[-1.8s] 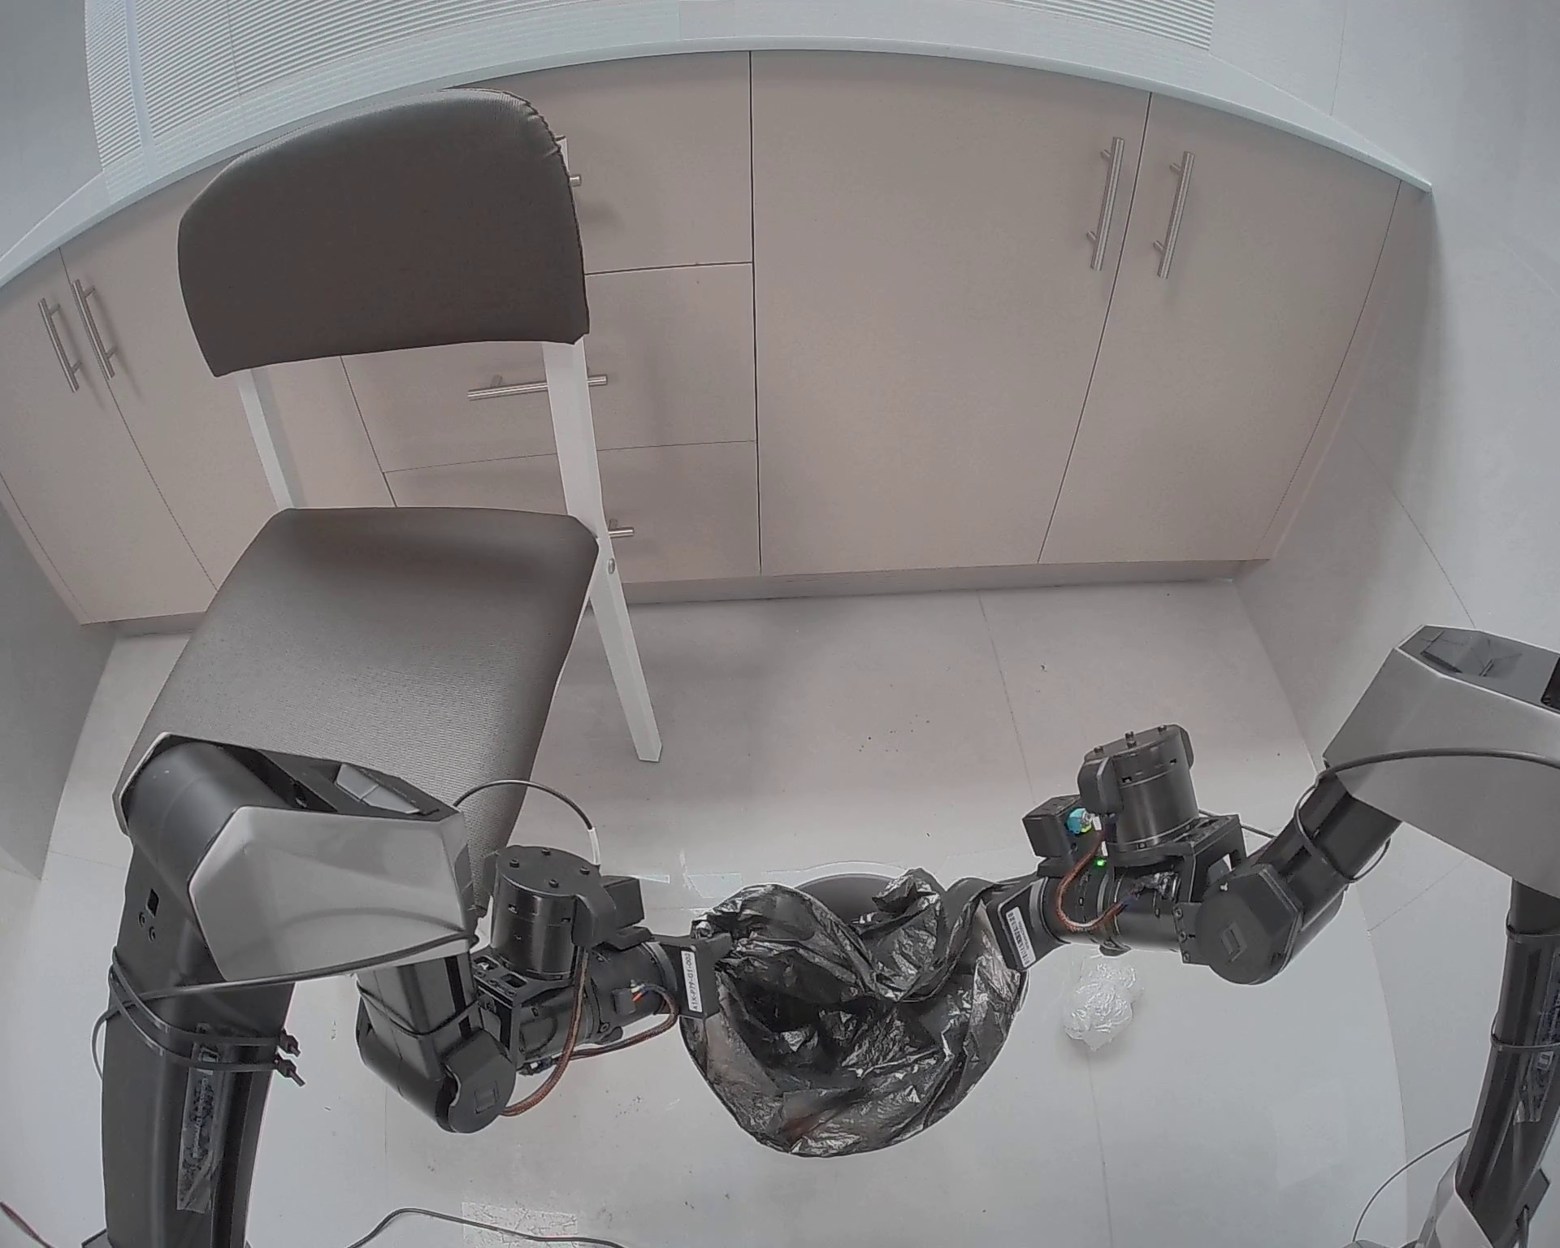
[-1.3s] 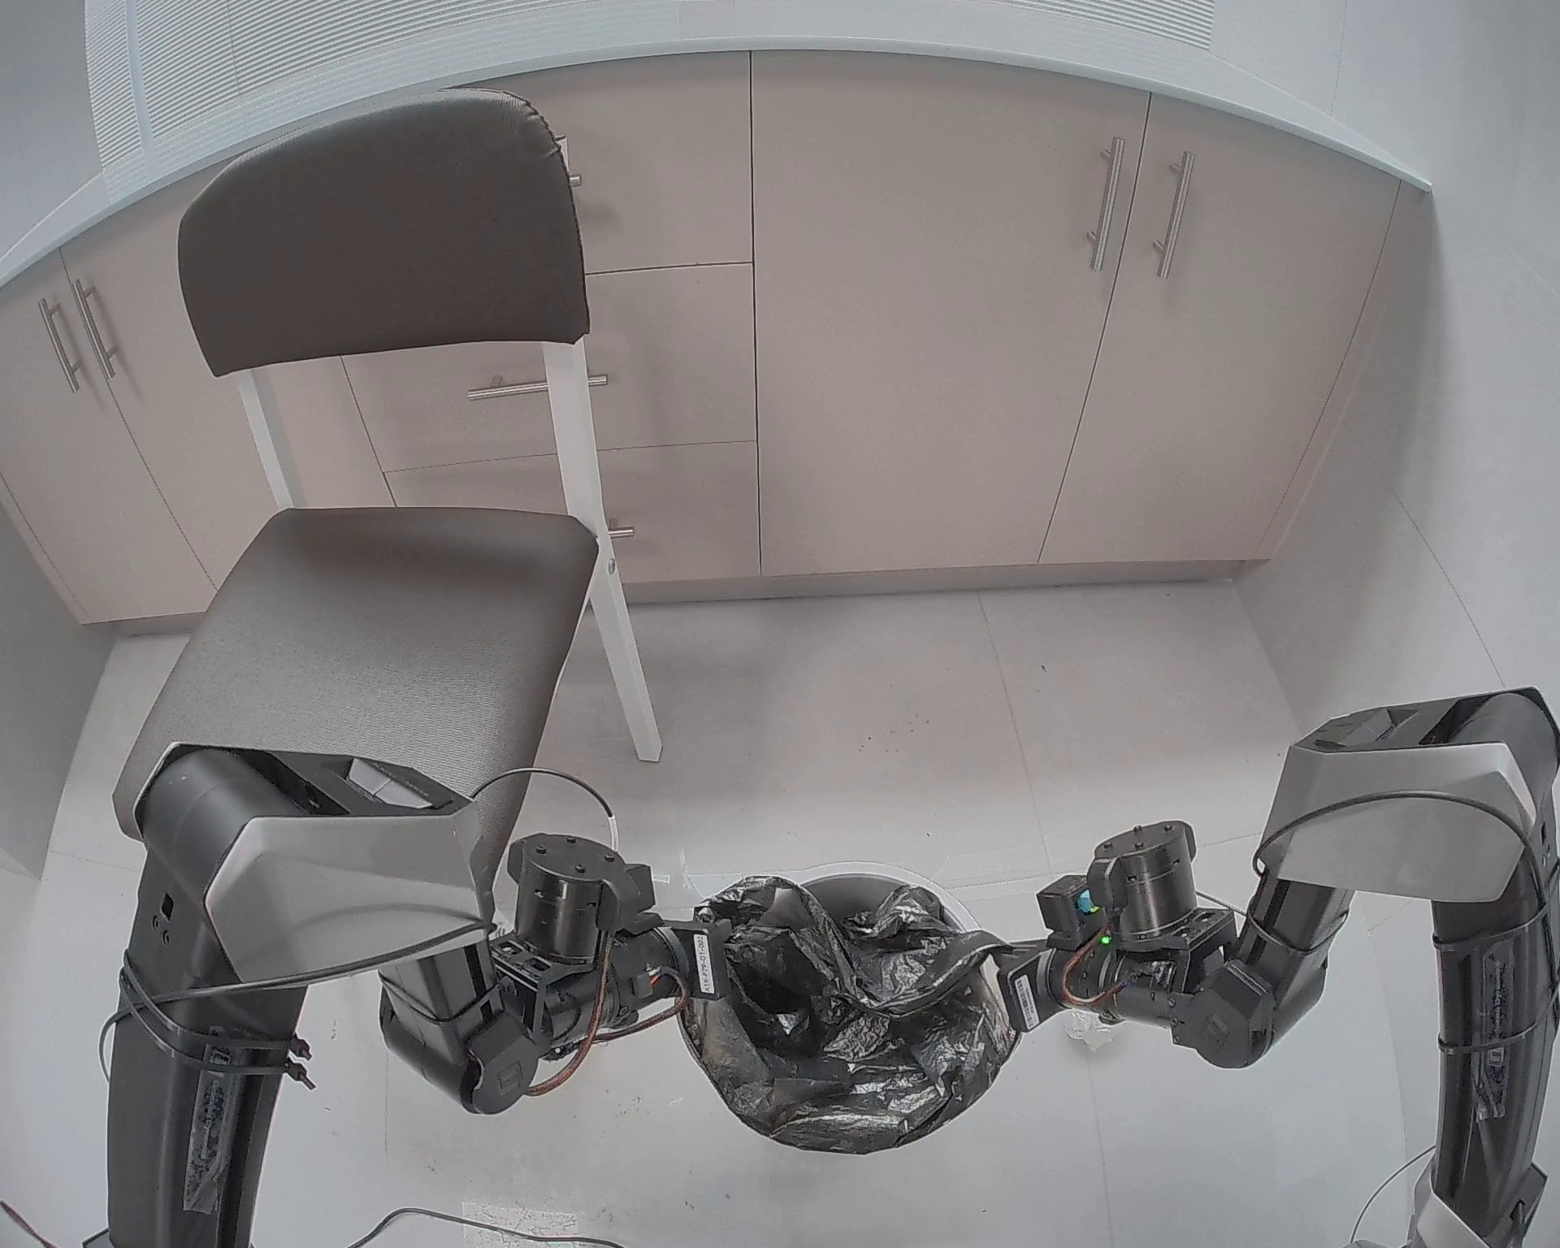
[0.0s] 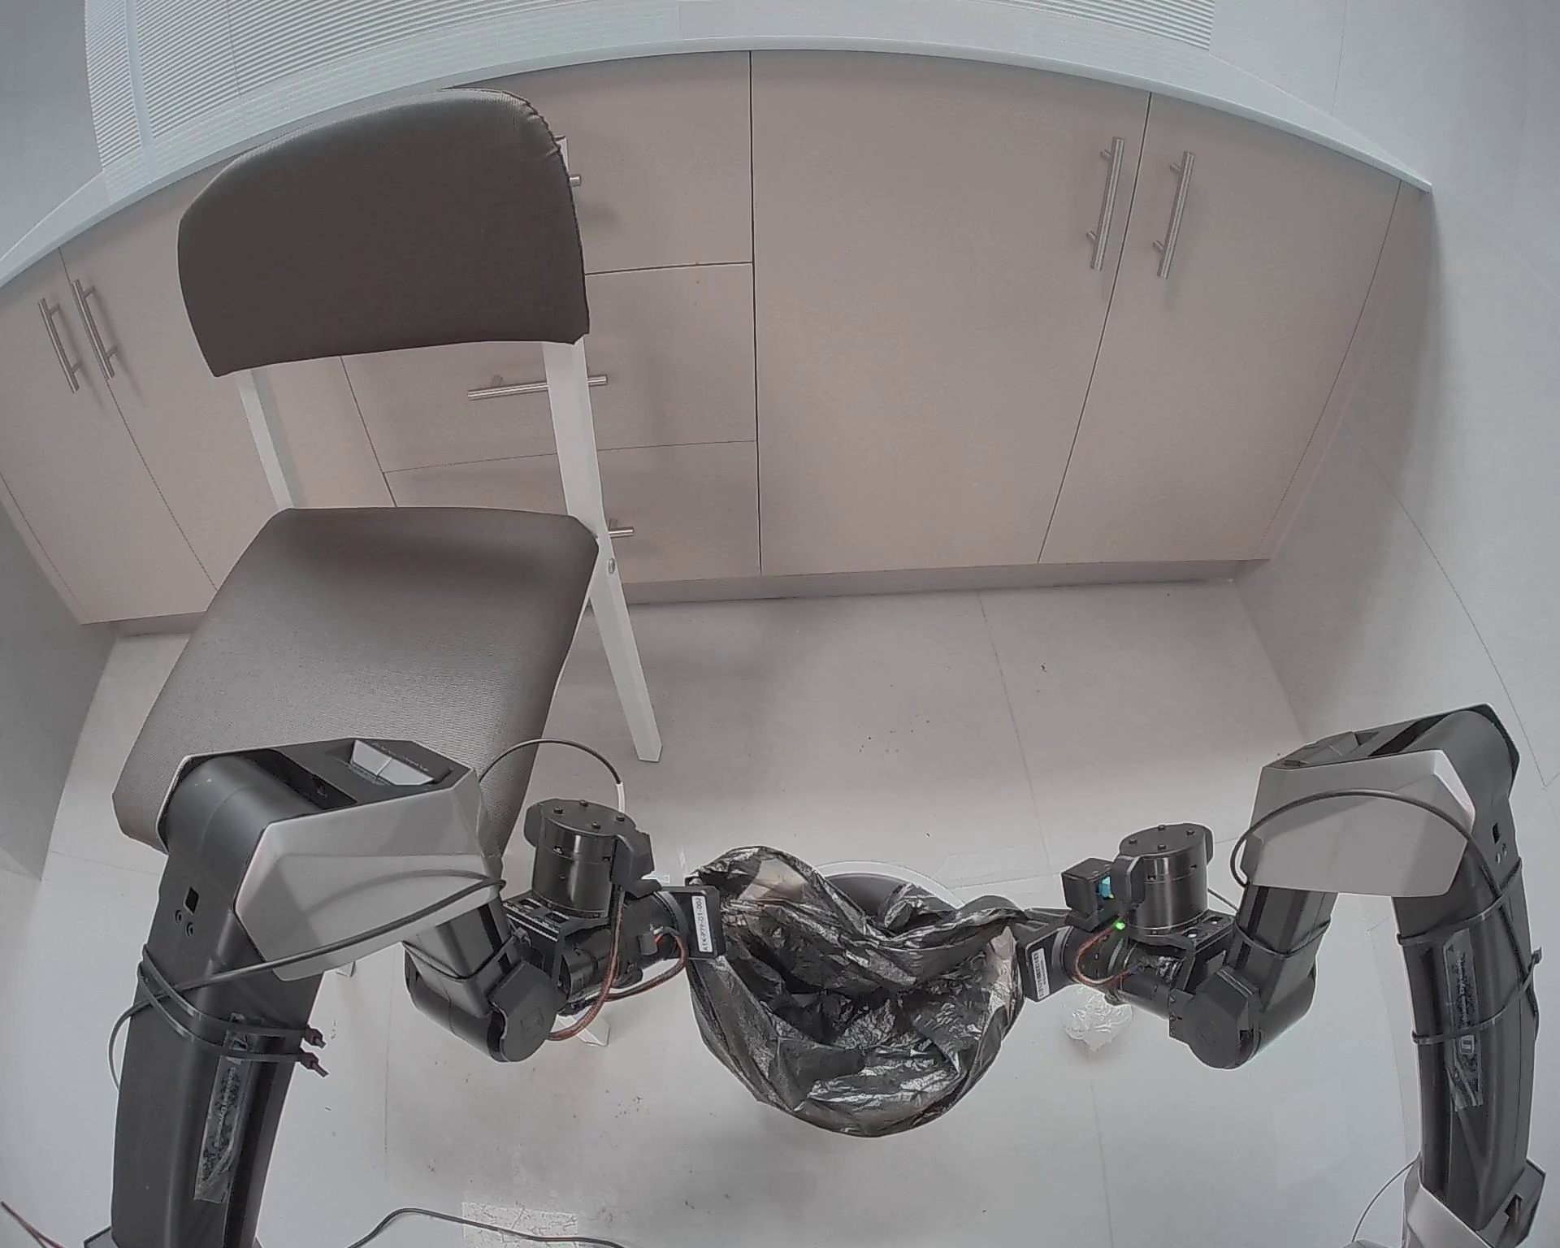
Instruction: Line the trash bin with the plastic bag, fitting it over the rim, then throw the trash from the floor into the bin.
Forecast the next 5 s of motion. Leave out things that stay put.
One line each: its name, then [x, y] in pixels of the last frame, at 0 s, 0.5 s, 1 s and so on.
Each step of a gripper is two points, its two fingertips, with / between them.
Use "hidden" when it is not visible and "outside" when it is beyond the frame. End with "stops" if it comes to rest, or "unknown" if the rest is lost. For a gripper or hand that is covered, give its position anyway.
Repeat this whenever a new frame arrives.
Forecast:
robot's left gripper: [711, 893]/[716, 893] [705, 889]/[710, 889] [705, 885]/[710, 885] [704, 886]/[709, 886] [703, 886]/[708, 885] [709, 874]/[714, 874] [715, 885]/[720, 885] [688, 886]/[748, 890] [641, 904]/[744, 914] [643, 874]/[746, 868] [614, 873]/[719, 870]
robot's right gripper: [1016, 917]/[1027, 911] [975, 899]/[1069, 857] [879, 930]/[973, 868] [871, 953]/[959, 886] [872, 911]/[961, 845] [897, 863]/[989, 804] [898, 846]/[989, 789] [910, 834]/[1001, 781] stops

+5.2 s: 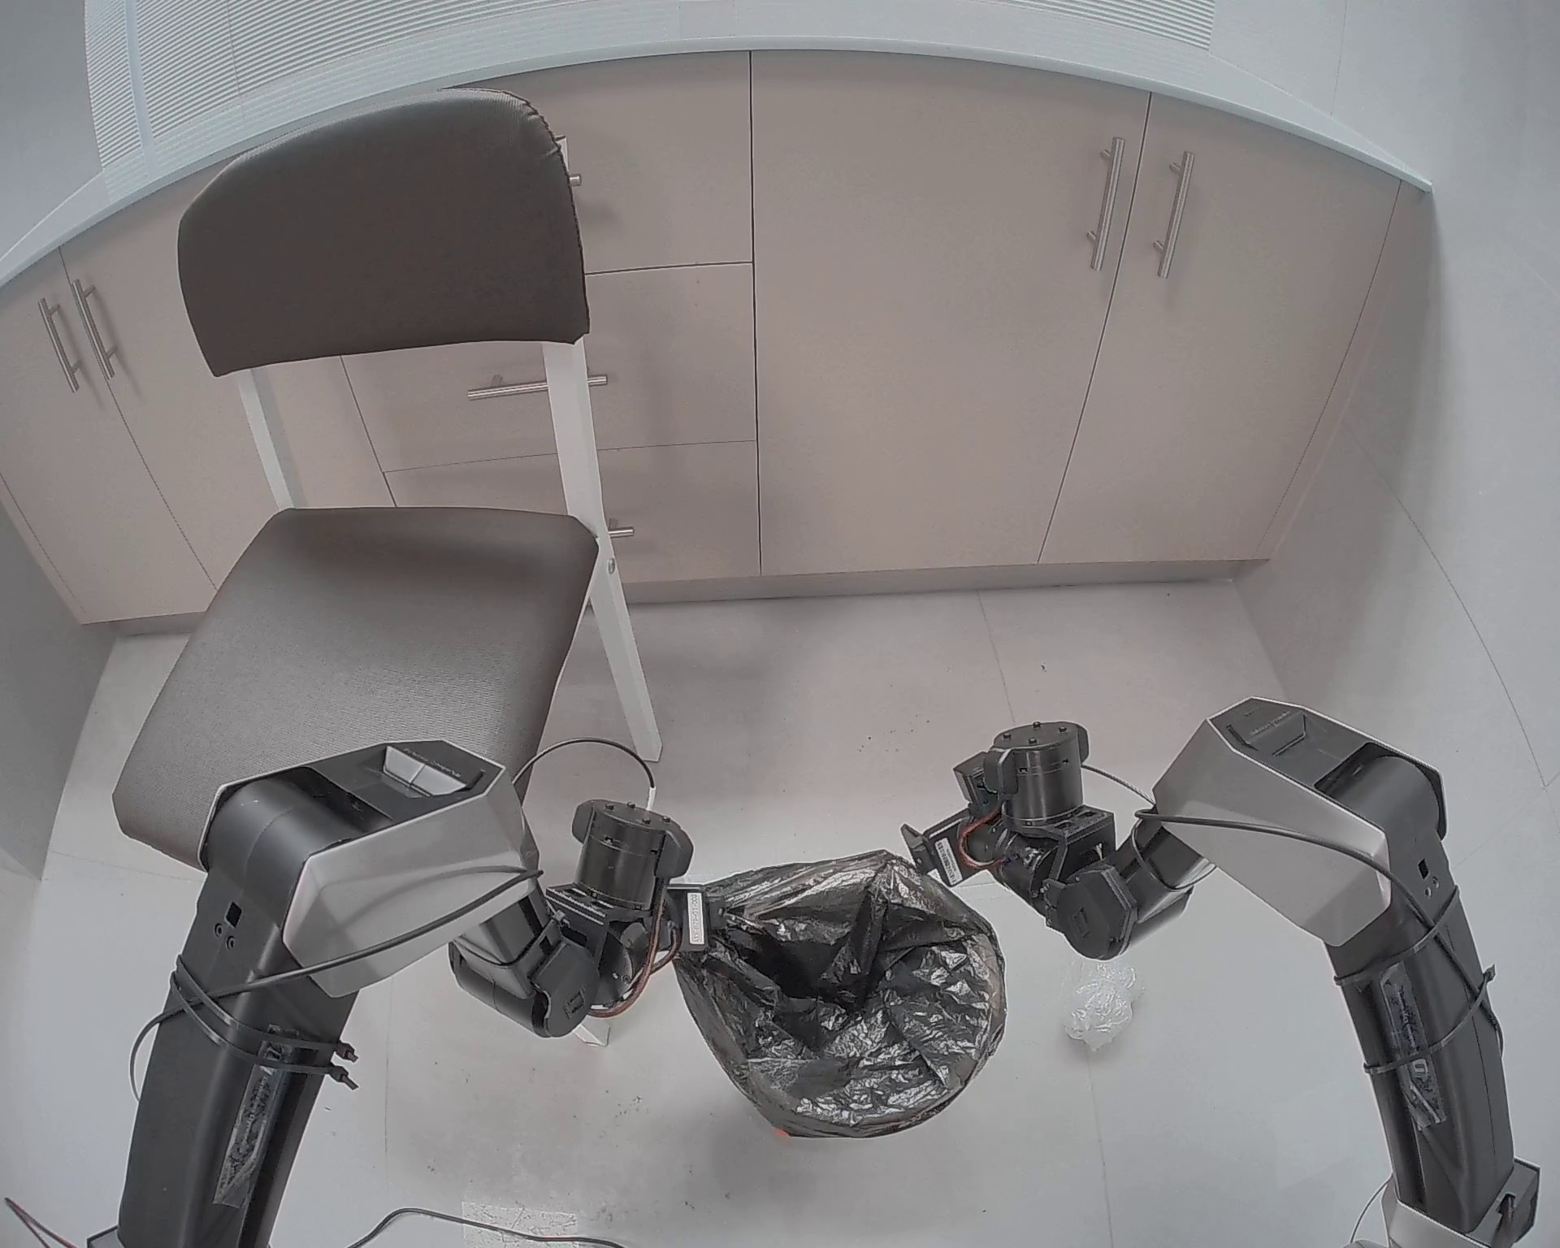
robot's left gripper: [612, 891]/[717, 891] [627, 900]/[733, 897] [651, 899]/[756, 888] [658, 906]/[765, 920] [684, 920]/[789, 945] [677, 896]/[781, 918] [683, 864]/[787, 883] [681, 886]/[786, 895] [634, 872]/[744, 877] [596, 874]/[702, 885] [596, 898]/[700, 921]
robot's right gripper: [911, 822]/[1002, 773] [921, 825]/[1011, 776] [986, 765]/[1077, 732] [997, 753]/[1088, 723] [996, 753]/[1087, 724] [991, 756]/[1084, 726] [990, 755]/[1083, 726] [991, 755]/[1083, 726] stops

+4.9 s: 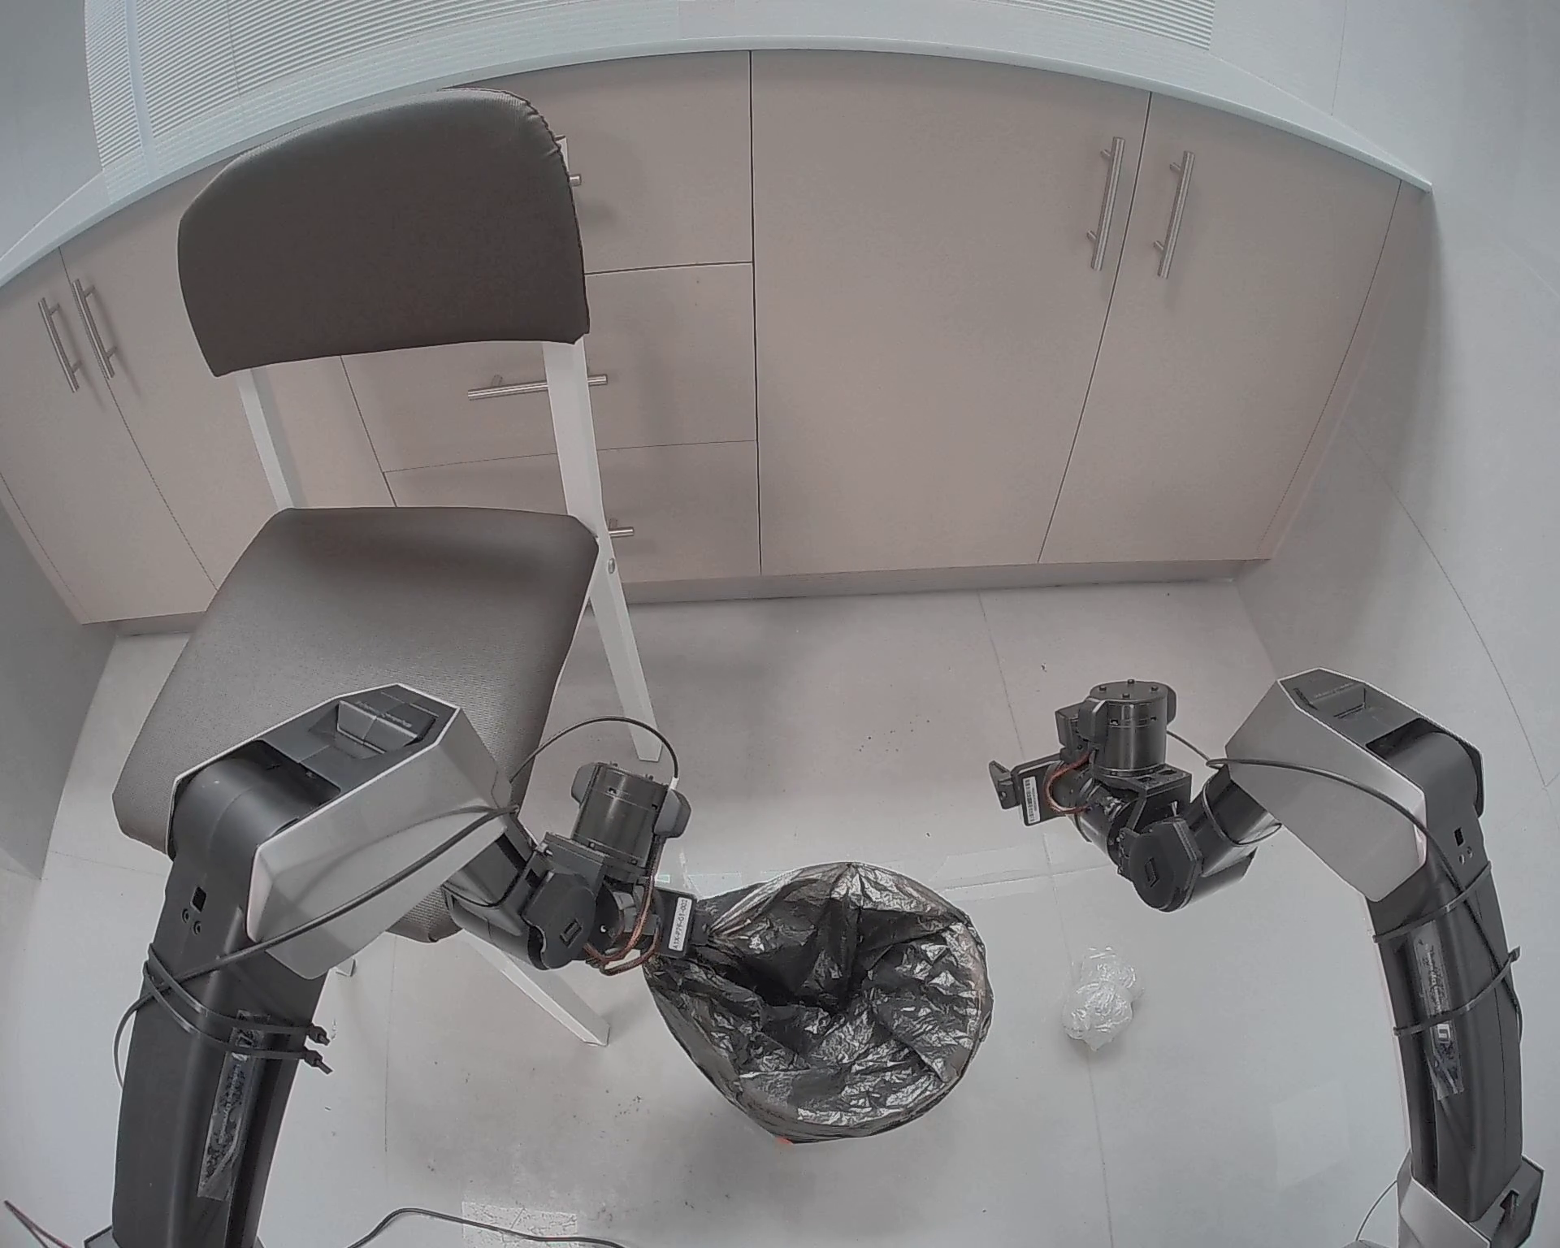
crumpled clear plastic: [1099, 1002] [1099, 1002] [1099, 1002] [1099, 1002] [1099, 1003] [1099, 1005] [1099, 1010] [1098, 1012] [1101, 1014] [1088, 1028] [1085, 1033]
robot's left gripper: [595, 896]/[699, 919] [616, 920]/[727, 924] [713, 969]/[820, 970] [709, 1016]/[811, 1034] [707, 1030]/[808, 1051] stops
robot's right gripper: [999, 761]/[1091, 734] [1006, 764]/[1098, 735] [1042, 681]/[1130, 658] [1073, 892]/[1149, 873] [1066, 907]/[1140, 898] [1065, 941]/[1136, 917] [1078, 962]/[1148, 934] [1096, 955]/[1164, 919] [1099, 977]/[1168, 942] [1042, 988]/[1114, 977] [1064, 1008]/[1140, 991]

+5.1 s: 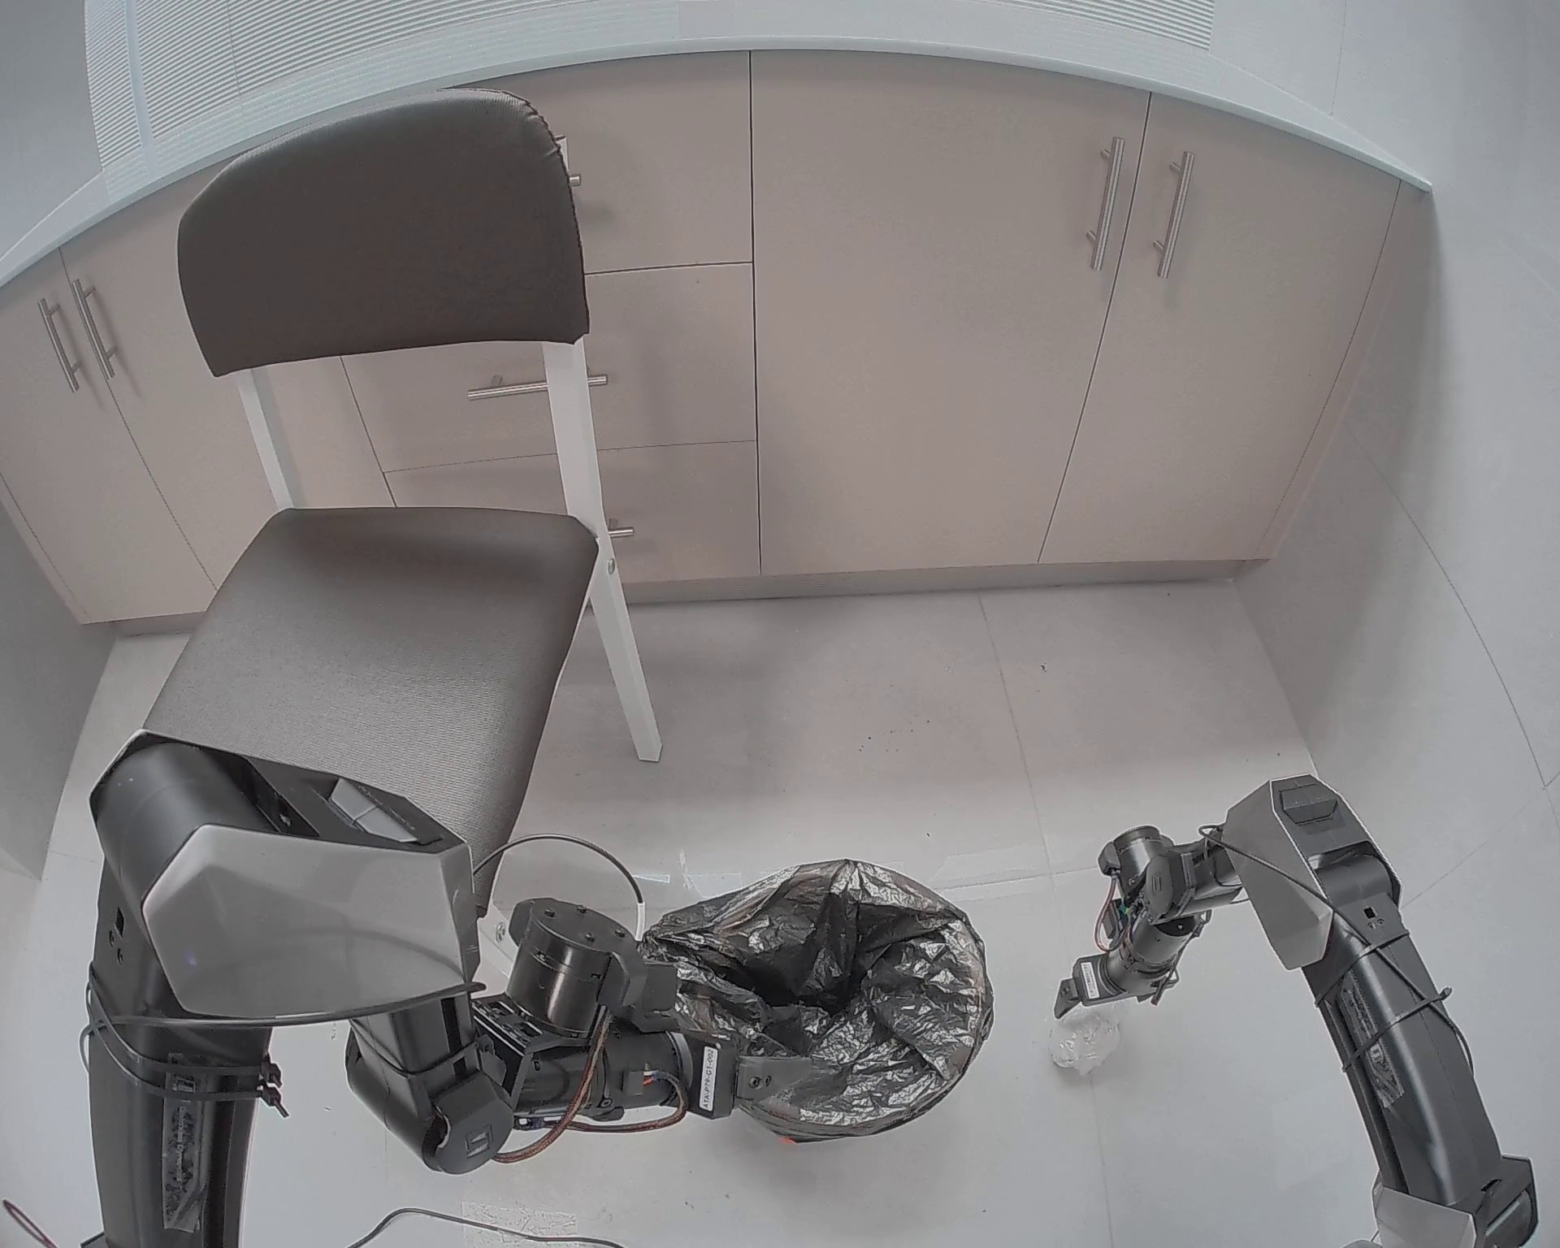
crumpled clear plastic: [1085, 1033] [1085, 1036] [1085, 1034] [1087, 1036] [1075, 1031] [1080, 985] [1064, 1052] [1045, 1042] [1039, 1051] [1023, 1062] [1021, 1060]
robot's right gripper: [1063, 1010]/[1140, 994] [1055, 1033]/[1131, 1019] [1052, 1016]/[1127, 1001] [1064, 1032]/[1135, 1016] [1097, 1024]/[1104, 1023] [1088, 933]/[1090, 932] [1110, 984]/[1112, 984] [1091, 995]/[1117, 988] [1070, 1021]/[1143, 985] [1065, 1041]/[1138, 1002] [1047, 1036]/[1122, 1003]

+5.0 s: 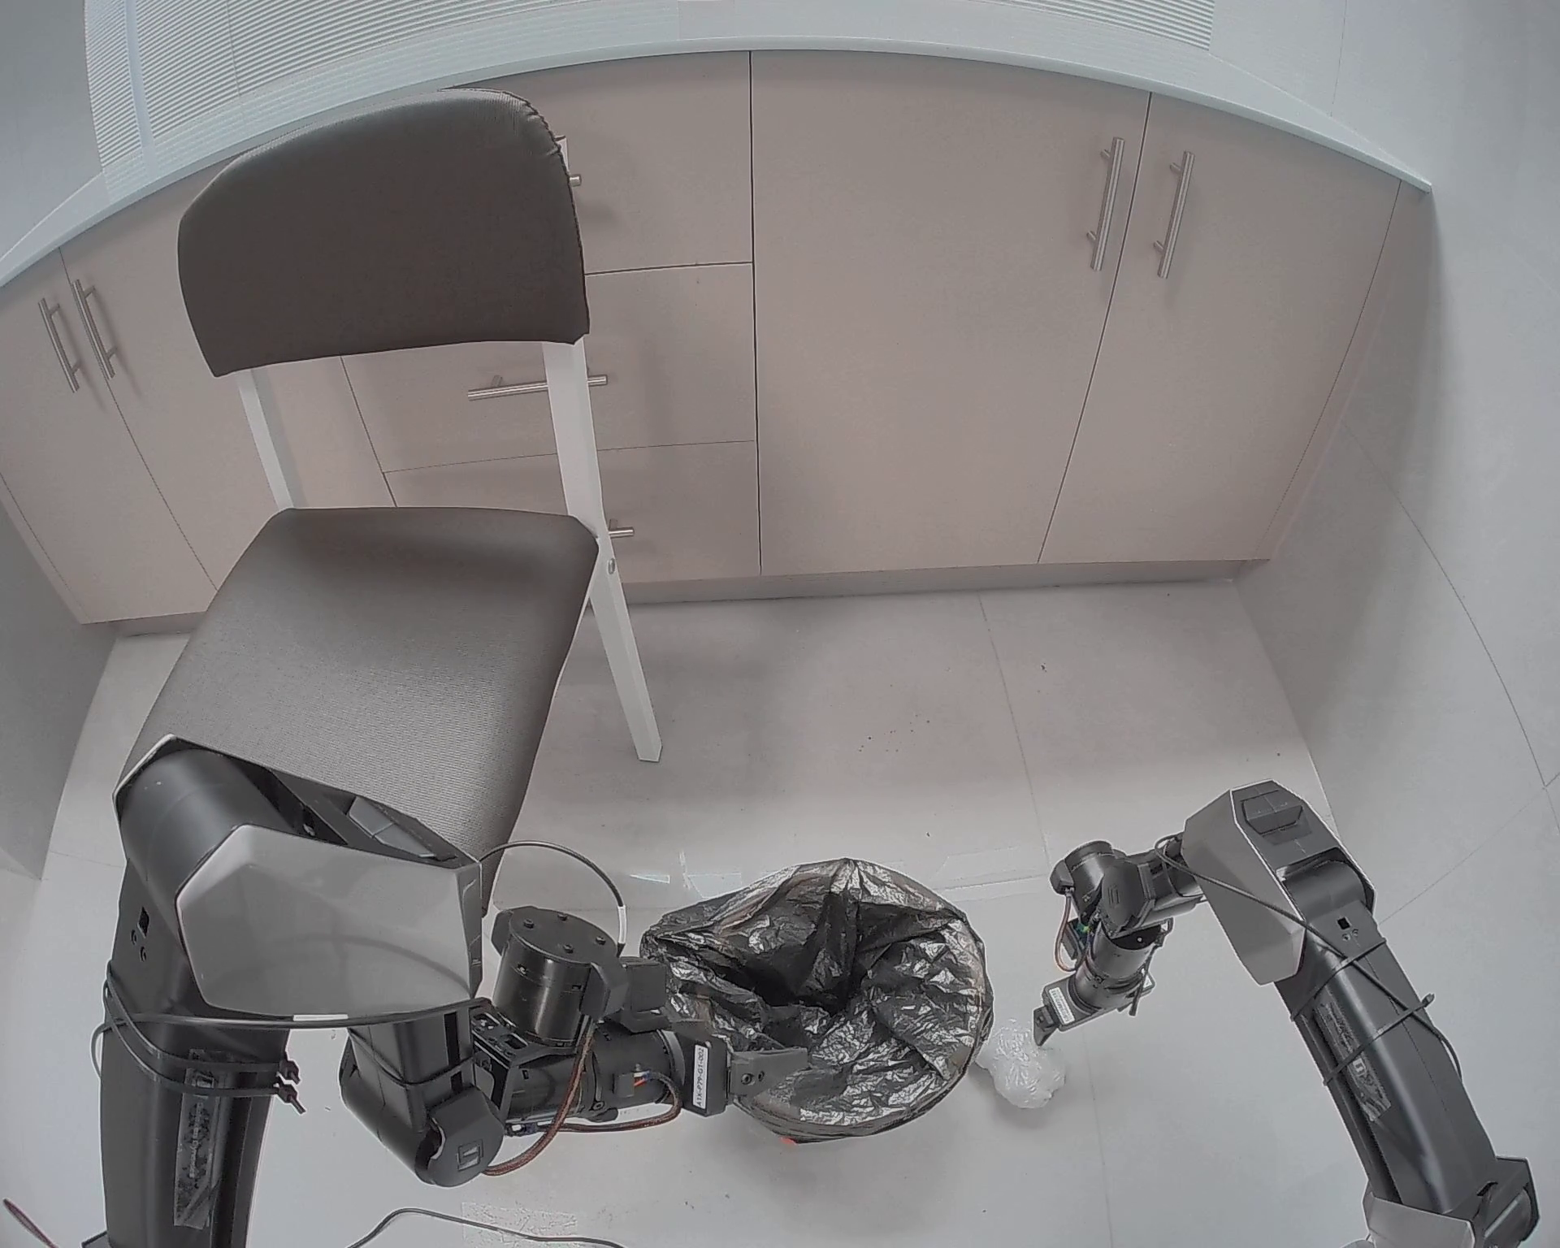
black plastic bag: [826, 997] [826, 997] [826, 997] [826, 997] [826, 997] [826, 997] [826, 994] [824, 979] [822, 963] [821, 941] [823, 933]
round trash bin: [836, 1002] [836, 1002] [836, 1002] [836, 1002] [836, 1002] [836, 1002] [836, 999] [834, 985] [832, 971] [830, 948] [833, 940]
crumpled clear plastic: [1021, 1060] [1024, 1063] [1024, 1063] [1024, 1063] [1024, 1063] [1024, 1063] [1023, 1060] [1019, 1048] [1015, 1036] [1016, 1022] [1021, 1019]
robot's right gripper: [1047, 1036]/[1122, 1003] [1029, 1017]/[1107, 990] [990, 1052]/[1068, 1021] [963, 1016]/[1039, 985] [949, 987]/[1025, 956] [960, 998]/[1036, 975] [958, 995]/[1034, 979] [957, 992]/[1033, 979] [957, 992]/[1034, 979] [983, 990]/[1060, 964] [994, 996]/[1066, 957]

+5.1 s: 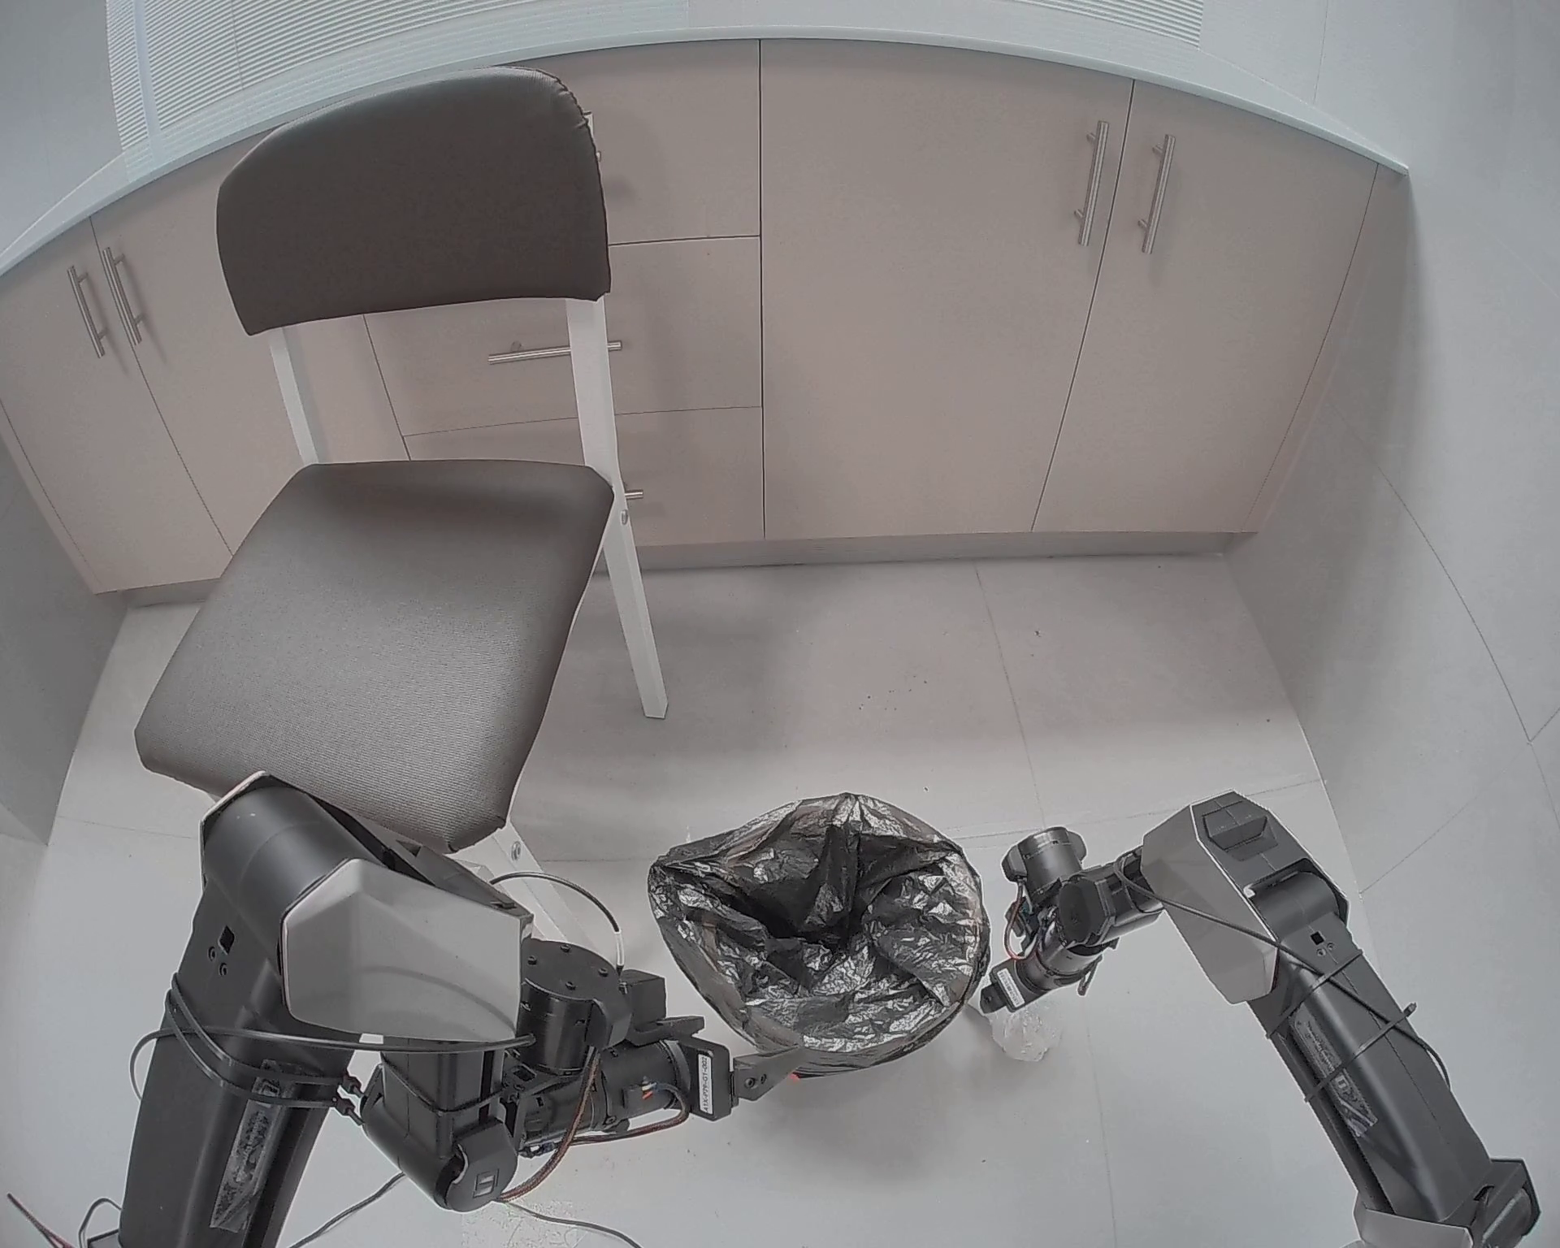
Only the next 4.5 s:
crumpled clear plastic: [1021, 1019] [1017, 1026] [1013, 1032] [1010, 1036] [1022, 1049] [1034, 1059] stops
robot's right gripper: [991, 1002]/[1063, 962] [975, 1026]/[1046, 986] [999, 1013]/[1019, 1002] [1004, 1011]/[1009, 1008] [1014, 1007]/[1019, 1004] [1048, 1049]/[1052, 1046] [1058, 1049]/[1062, 1046] [1024, 1081]/[1095, 1028] [1003, 1053]/[1075, 1002] [993, 1036]/[1065, 987]

